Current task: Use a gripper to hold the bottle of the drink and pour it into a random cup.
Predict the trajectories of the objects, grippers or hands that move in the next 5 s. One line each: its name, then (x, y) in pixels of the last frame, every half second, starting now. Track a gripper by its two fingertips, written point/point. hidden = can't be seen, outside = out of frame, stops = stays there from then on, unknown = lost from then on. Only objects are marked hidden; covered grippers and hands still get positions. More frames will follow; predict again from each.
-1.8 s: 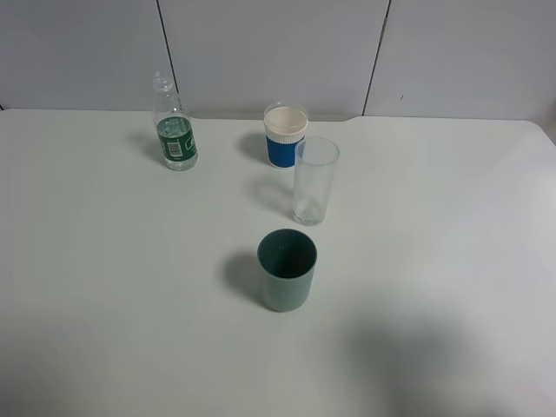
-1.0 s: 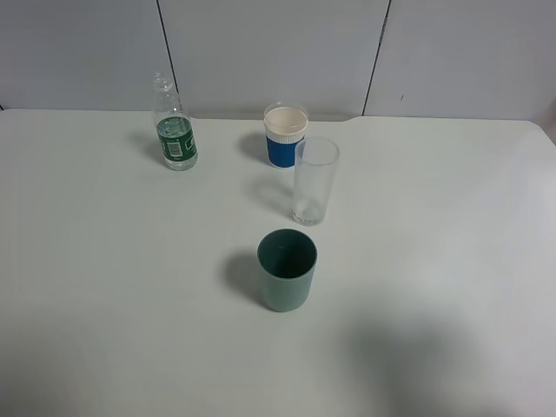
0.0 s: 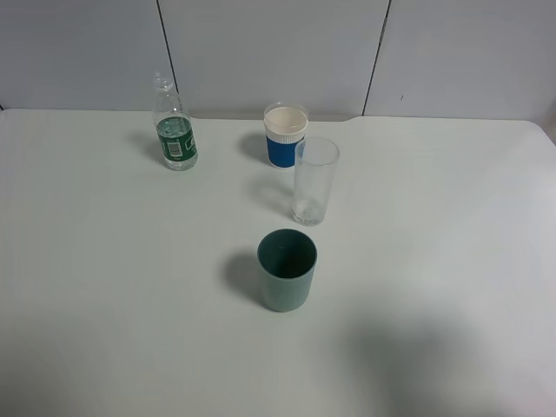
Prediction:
black robot gripper: outside outside outside outside outside outside (33, 189)/(26, 182) (88, 187)/(79, 177) (120, 175)/(108, 164) (145, 172)/(123, 157) (169, 163)/(138, 144)

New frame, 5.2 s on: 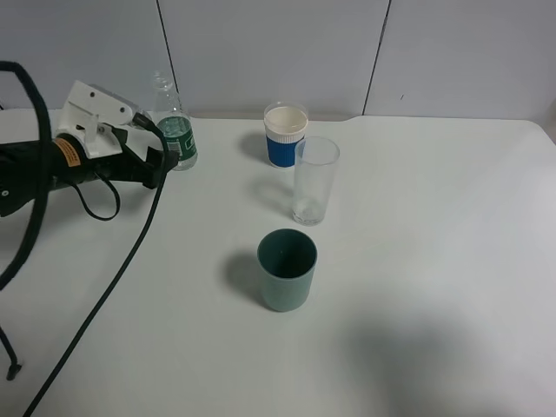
clear plastic bottle with green label: (175, 129) (175, 129) (175, 129) (175, 129) (175, 129) (177, 129) (176, 107) (183, 97) (210, 111) (226, 106) (224, 110)
black robot gripper: (178, 158)/(143, 137) (188, 150)/(153, 131) (199, 138)/(162, 123) (205, 132)/(167, 120) (202, 133)/(169, 123) (200, 131)/(172, 123) (200, 116)/(170, 103) (207, 110)/(178, 91) (230, 128)/(206, 93) (244, 127)/(218, 89) (240, 130)/(219, 91)

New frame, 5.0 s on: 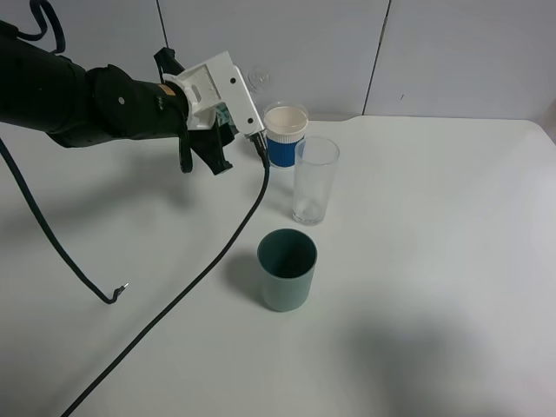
clear plastic bottle with green label: (224, 110) (226, 109) (228, 108) (230, 105) (232, 101) (242, 109) (252, 119) (248, 116) (246, 113) (245, 111) (246, 105)
green plastic cup: (287, 269) (287, 269) (287, 269) (287, 269) (287, 269) (288, 269) (287, 269) (282, 270) (276, 273) (273, 276) (297, 293)
black robot gripper: (240, 130)/(219, 91) (240, 129)/(222, 90) (241, 128)/(225, 88) (242, 125)/(228, 85) (244, 121)/(232, 82) (252, 129)/(243, 90) (260, 138)/(253, 99) (255, 135)/(252, 95) (251, 132)/(253, 92) (250, 131)/(253, 91) (251, 126)/(256, 87)

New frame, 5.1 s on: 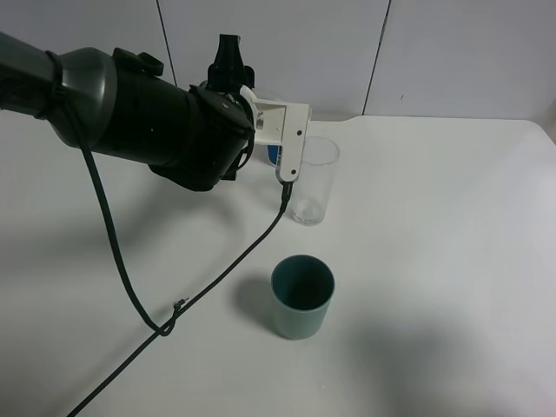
clear plastic bottle with green label: (247, 104) (245, 103) (243, 102) (242, 100) (242, 99) (242, 99) (241, 97) stops
black robot gripper: (251, 125)/(256, 86) (249, 124)/(256, 86) (246, 123)/(256, 84) (245, 121)/(256, 83) (244, 120)/(256, 83) (243, 120)/(256, 82) (242, 118)/(256, 81) (241, 117)/(256, 80) stops

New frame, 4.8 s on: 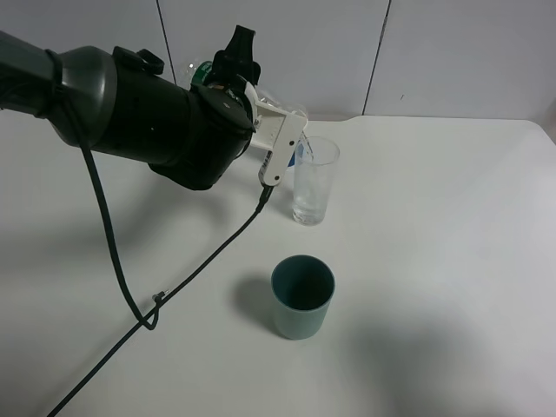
black robot gripper: (239, 115)/(258, 78) (239, 115)/(258, 78) (239, 115)/(258, 78) (238, 113)/(258, 77) (238, 112)/(258, 76) (237, 111)/(258, 75) (236, 109)/(259, 74) (236, 109)/(260, 73) (235, 106)/(261, 72) stops

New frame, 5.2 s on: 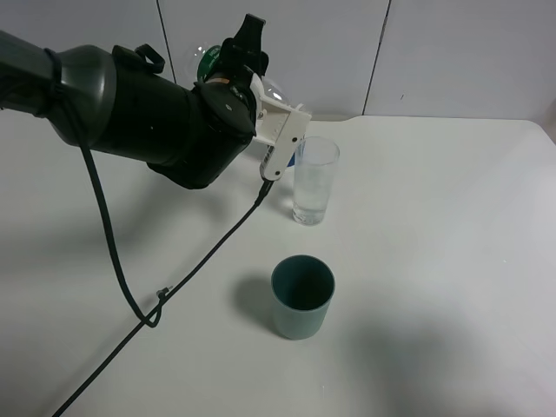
clear plastic bottle with green label: (241, 83) (248, 62) (265, 17) (261, 27) (242, 34) (186, 44) (172, 90) (181, 118) (191, 142) (194, 153) (195, 159)
black robot gripper: (238, 104)/(261, 70) (250, 83)/(260, 43) (281, 42)/(257, 2) (287, 41)/(254, 12) (275, 39)/(235, 19) (216, 47)/(179, 32) (199, 101)/(165, 87) (208, 130)/(174, 118) (216, 153)/(184, 140) (218, 161)/(187, 150) (219, 167)/(189, 155)

